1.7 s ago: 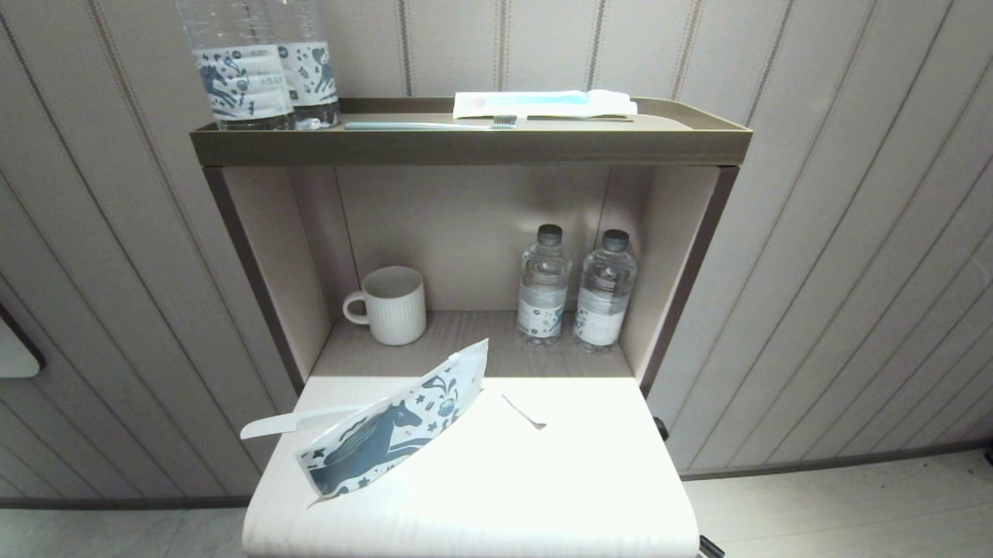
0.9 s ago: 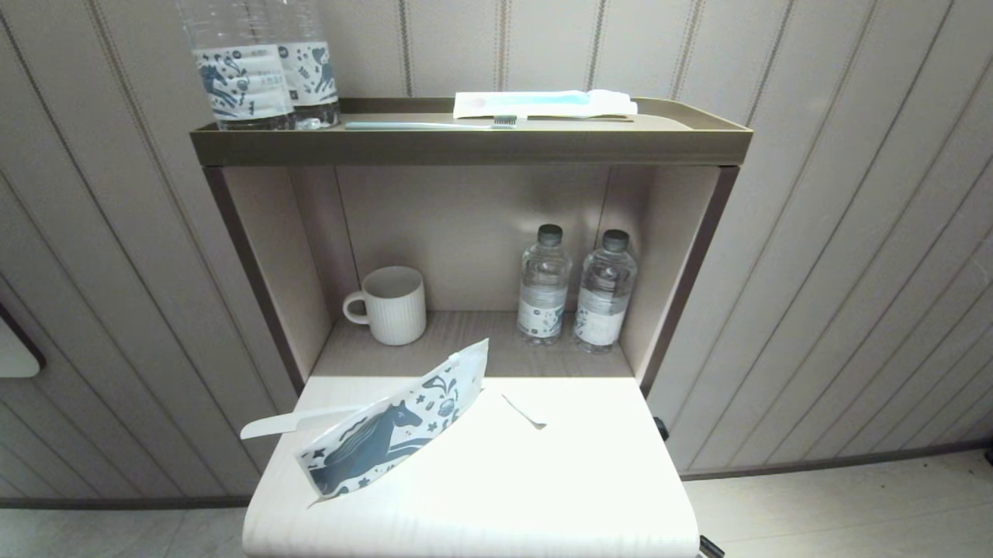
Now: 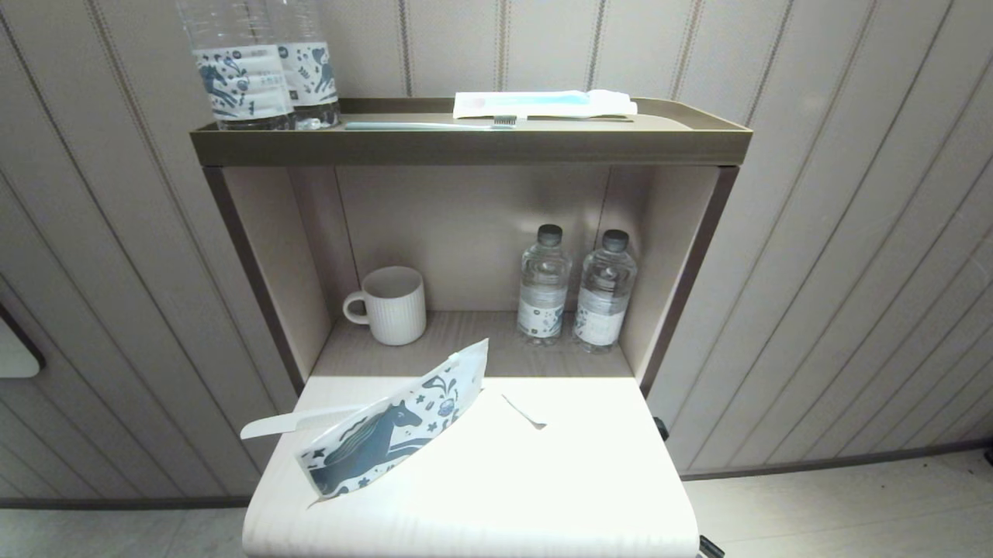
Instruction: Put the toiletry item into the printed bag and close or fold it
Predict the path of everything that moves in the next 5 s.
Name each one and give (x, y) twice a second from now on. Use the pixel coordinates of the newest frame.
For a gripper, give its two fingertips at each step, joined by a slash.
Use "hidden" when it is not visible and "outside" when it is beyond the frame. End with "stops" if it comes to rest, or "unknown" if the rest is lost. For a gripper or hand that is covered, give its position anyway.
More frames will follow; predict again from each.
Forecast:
robot's left gripper: outside outside outside outside outside outside (258, 496)/outside (309, 456)/(349, 535) (330, 442)/(371, 515) (340, 463)/(362, 502) (355, 487)/(356, 489)

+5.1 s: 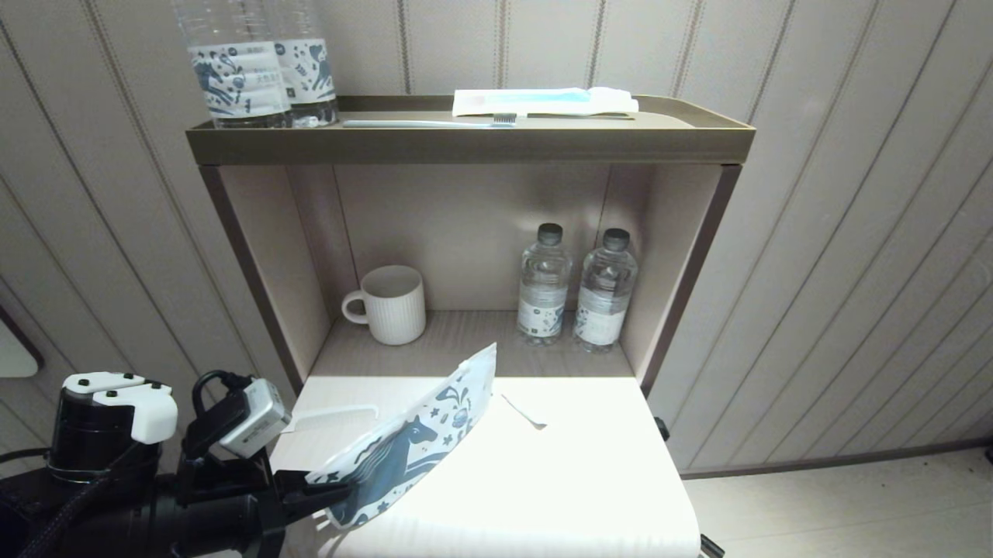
white zip bag with blue horse print: (408, 442) (407, 441) (411, 443) (411, 443) (411, 443) (411, 443) (412, 440) (368, 448) (310, 466) (310, 477) (362, 497)
robot's left gripper: (355, 488)/(356, 490) (354, 483)/(355, 485) (344, 458)/(365, 499) (343, 443)/(377, 502) (358, 443)/(397, 514) (368, 462)/(386, 495) (377, 475)/(378, 476) (332, 478)/(333, 480) (265, 519)/(266, 521) (257, 534)/(258, 537) (291, 544)/(292, 547)

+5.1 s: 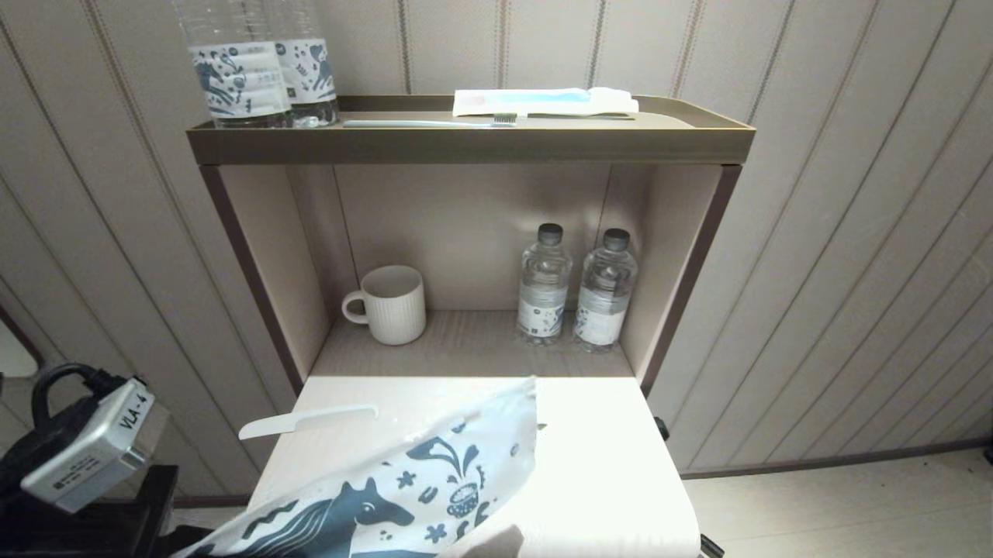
white zip bag with blue horse print: (377, 502) (416, 537) (481, 502) (491, 506) (503, 507) (500, 501) (495, 497) (502, 495) (505, 493) (507, 495) (515, 496)
robot's left gripper: outside outside (403, 515)/(403, 519) (416, 514)/(415, 517) (425, 507)/(425, 511) (427, 505)/(427, 509) (427, 500)/(427, 503) (431, 497)/(431, 500) (432, 494)/(432, 498) (431, 496)/(431, 500) (436, 489)/(436, 493)
robot's right gripper: outside outside (754, 436)/(754, 432) (671, 487)/(676, 437) outside/(663, 478) outside/(614, 464) outside/(601, 451) outside/(593, 449) outside/(592, 447) (591, 530)/(588, 468) (585, 508)/(584, 504)

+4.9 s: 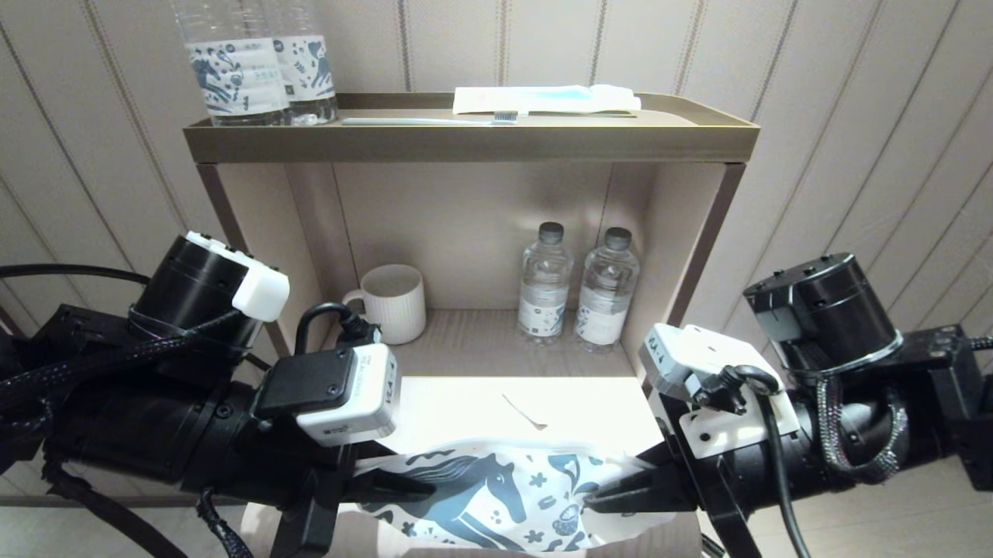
white zip bag with blue horse print: (512, 498) (521, 491) (509, 487) (497, 487) (482, 480) (465, 468) (459, 460) (463, 456) stops
robot's left gripper: (434, 494)/(434, 498) (446, 478)/(446, 483) (445, 421)/(447, 510) (475, 348)/(490, 459) (491, 354)/(534, 445) (513, 344)/(565, 426) (520, 350)/(575, 433) (529, 353)/(586, 444) (528, 351)/(584, 444) (519, 348)/(570, 451) (518, 353)/(564, 461)
robot's right gripper: (585, 504)/(585, 500) (585, 508)/(585, 504) (585, 505)/(584, 501) (576, 511)/(575, 506) (558, 506)/(558, 501) (540, 490)/(540, 485) (535, 483)/(535, 478) (534, 474)/(534, 470) stops

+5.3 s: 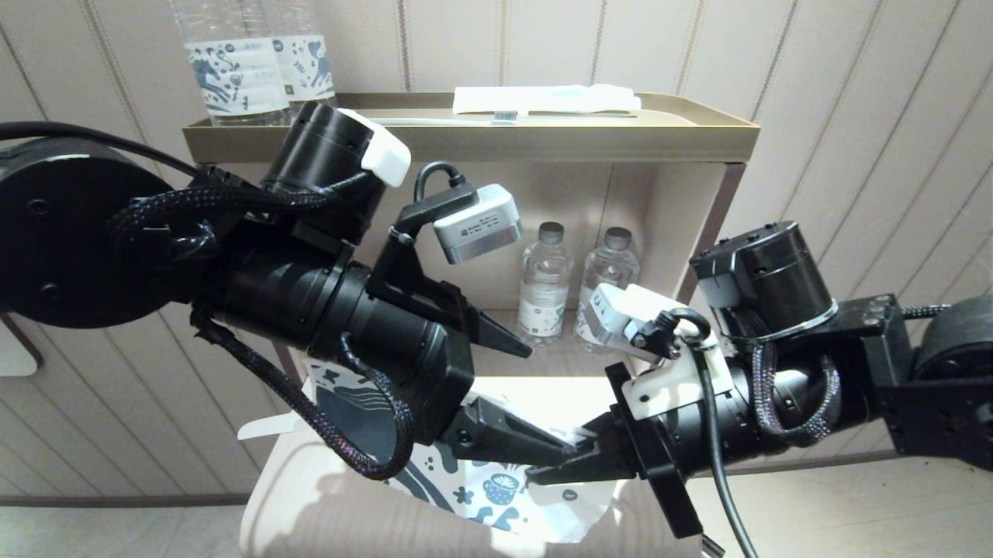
white zip bag with blue horse print: (456, 454) (466, 455) (466, 450) (475, 450) (472, 447) (466, 444) (481, 454) (508, 470) (528, 478) (544, 481) (554, 480)
robot's left gripper: (531, 358)/(577, 466) (533, 371)/(577, 482) (538, 359)/(583, 468) (544, 367)/(590, 482) (559, 392)/(577, 437) (566, 413)/(568, 417) (559, 424)/(561, 428) (516, 433)/(517, 438) (478, 423)/(479, 427) (448, 398)/(449, 402) (424, 387)/(425, 390)
robot's right gripper: (527, 477)/(527, 473) (527, 472)/(527, 467) (528, 465)/(528, 461) (526, 456)/(526, 452) (527, 455)/(527, 452) (527, 454)/(527, 450) (552, 451)/(552, 447) (574, 466)/(574, 462) (591, 490)/(591, 485) (610, 500)/(609, 495) (623, 508)/(622, 503)

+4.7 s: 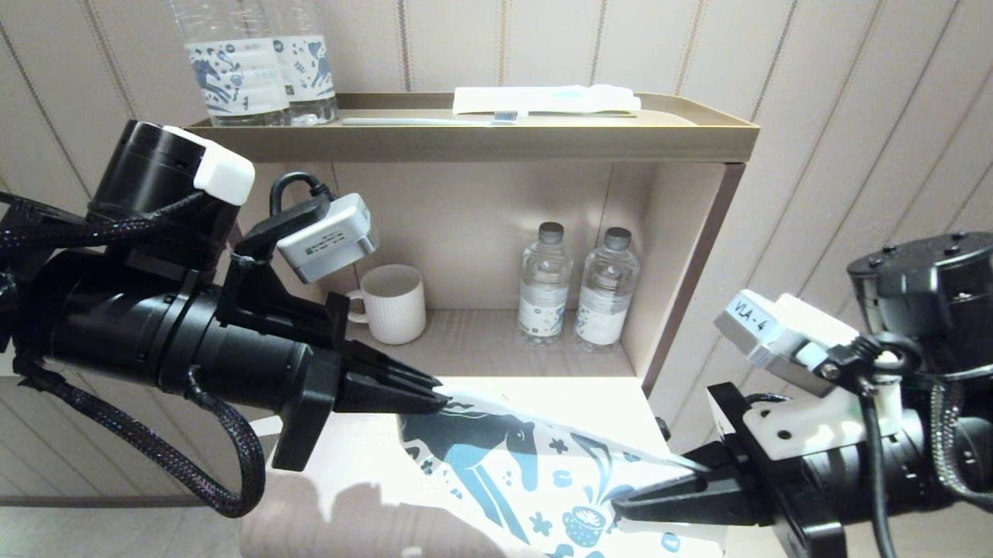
white zip bag with blue horse print: (551, 482) (555, 479) (555, 477) (554, 475) (552, 473) (542, 476) (528, 483) (517, 477) (506, 466) (496, 455) (457, 439)
robot's left gripper: (437, 396)/(438, 400) (418, 384)/(419, 387) (407, 384)/(408, 388) (408, 381)/(408, 385) (400, 360)/(414, 420) (403, 375)/(417, 462) (413, 372)/(425, 469) (416, 391)/(423, 450) (416, 418)/(417, 420) (416, 416)/(416, 418) (414, 431)/(414, 433)
robot's right gripper: (618, 506)/(617, 501) (625, 510)/(624, 504) (624, 512)/(623, 506) (622, 512)/(621, 507) (621, 514)/(620, 508) (617, 520)/(616, 514) (606, 532)/(605, 526) (595, 527)/(594, 521) (581, 513)/(580, 507) (541, 476)/(541, 472) (496, 456)/(497, 452)

